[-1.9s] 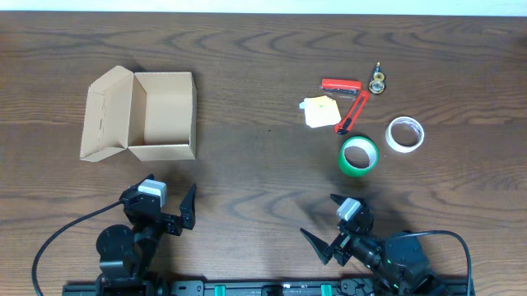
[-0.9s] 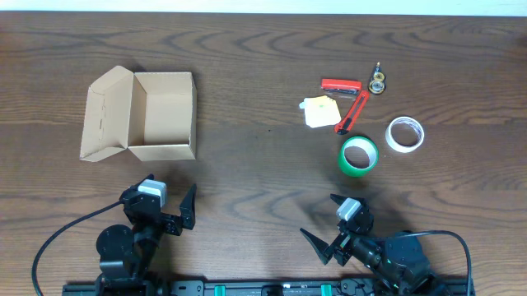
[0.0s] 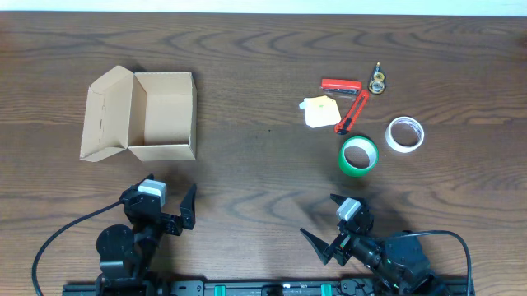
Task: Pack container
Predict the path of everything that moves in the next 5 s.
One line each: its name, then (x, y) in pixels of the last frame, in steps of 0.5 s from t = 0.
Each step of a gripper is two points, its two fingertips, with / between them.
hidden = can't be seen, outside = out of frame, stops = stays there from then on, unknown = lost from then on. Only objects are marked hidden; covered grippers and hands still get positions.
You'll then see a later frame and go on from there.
open cardboard box: (140, 115) (140, 115) (140, 115) (140, 115) (140, 115) (145, 112) (157, 104) (186, 93) (231, 86) (239, 94) (242, 102)
robot's left gripper: (153, 176)/(193, 186) (153, 176)/(193, 186) (156, 177)/(194, 184) (139, 149)/(181, 152) (160, 106)/(198, 114) (173, 105)/(208, 114) (189, 118)/(190, 118) (221, 110)/(222, 111) (250, 125)/(250, 125) (249, 132)/(250, 133) (243, 137)/(243, 138)

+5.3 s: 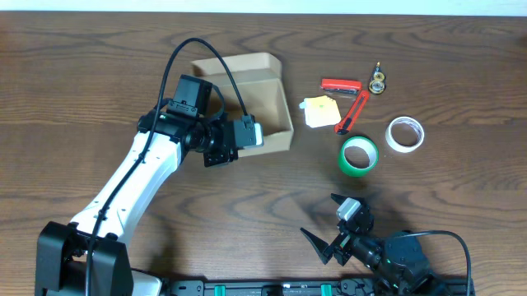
open cardboard box: (245, 106) (252, 113) (248, 116) stops
robot's left gripper: (246, 145)/(246, 146) (246, 154)/(246, 155) (245, 133)/(246, 170) (236, 114)/(253, 151) (186, 156)/(223, 180) (138, 157)/(187, 178) (139, 136)/(189, 155) stops
robot's right gripper: (303, 229)/(331, 197) (303, 229)/(331, 197) (303, 229)/(331, 197) (303, 229)/(331, 197) (303, 229)/(331, 196) (303, 229)/(332, 196) (303, 229)/(332, 196) (299, 236)/(323, 202) (314, 199)/(347, 178) (317, 167)/(354, 151) (325, 170)/(356, 160)

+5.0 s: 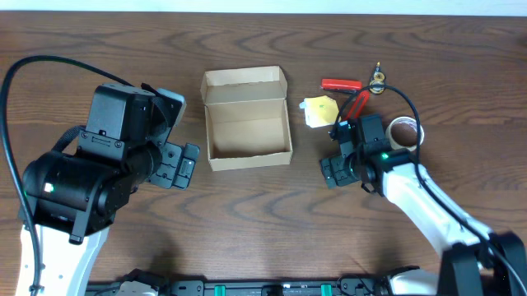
green tape roll: hidden (358, 153) (304, 72) (242, 122) (235, 123) (231, 126) (229, 128) stops
robot's right gripper: (325, 170)/(356, 160) (342, 150)/(343, 150) (291, 79)/(291, 79) (224, 122)/(224, 122) (222, 122)/(222, 122) (218, 122)/(218, 122) (201, 120)/(224, 116) (221, 108)/(245, 104) (305, 70)/(346, 67) (362, 88)/(397, 92) (374, 120)/(401, 126)

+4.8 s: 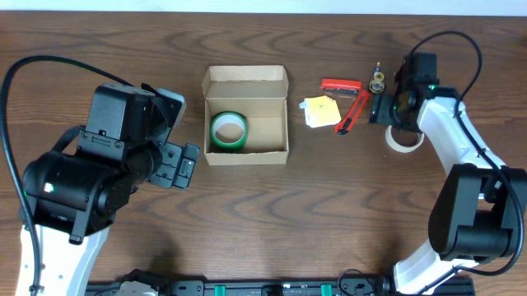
white tape roll: (404, 134) (404, 134) (404, 134) (400, 134) (383, 111) hidden hidden hidden hidden (235, 146) (235, 146)
robot's right gripper: (375, 114)/(405, 121) (375, 126)/(398, 130) (378, 129)/(398, 133) (385, 132)/(387, 132) (372, 104)/(372, 104) (274, 97)/(274, 97) (228, 127)/(228, 127) (214, 137)/(214, 137) (199, 139)/(220, 127) (220, 109)/(246, 98) (255, 109)/(278, 95)

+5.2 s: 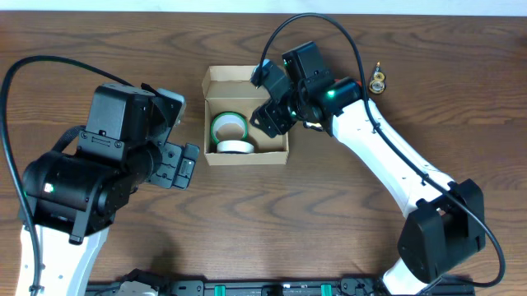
red stapler: (341, 86) hidden hidden hidden hidden (341, 86) (339, 84) (339, 79) (334, 60) (301, 66) hidden
robot's right gripper: (251, 123)/(270, 105) (251, 124)/(270, 102) (317, 84)/(349, 69) (330, 87)/(360, 69) (335, 91)/(362, 73) (338, 97)/(358, 83) (341, 91)/(352, 86) (341, 90)/(346, 88) (336, 70)/(341, 69) (298, 64)/(304, 64) (268, 121)/(274, 122)

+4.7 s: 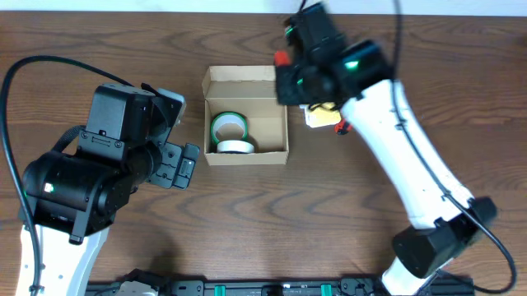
red stapler: (285, 73) hidden hidden hidden (278, 136) stops
robot's right gripper: (282, 92)/(288, 92) (270, 130)/(275, 131) (272, 133)/(277, 134) (273, 135)/(278, 135) (268, 133)/(286, 134) (266, 86)/(295, 86) (357, 62)/(391, 70) (333, 92)/(369, 94) (322, 98)/(358, 98) (309, 106)/(343, 102) (307, 114)/(340, 108)

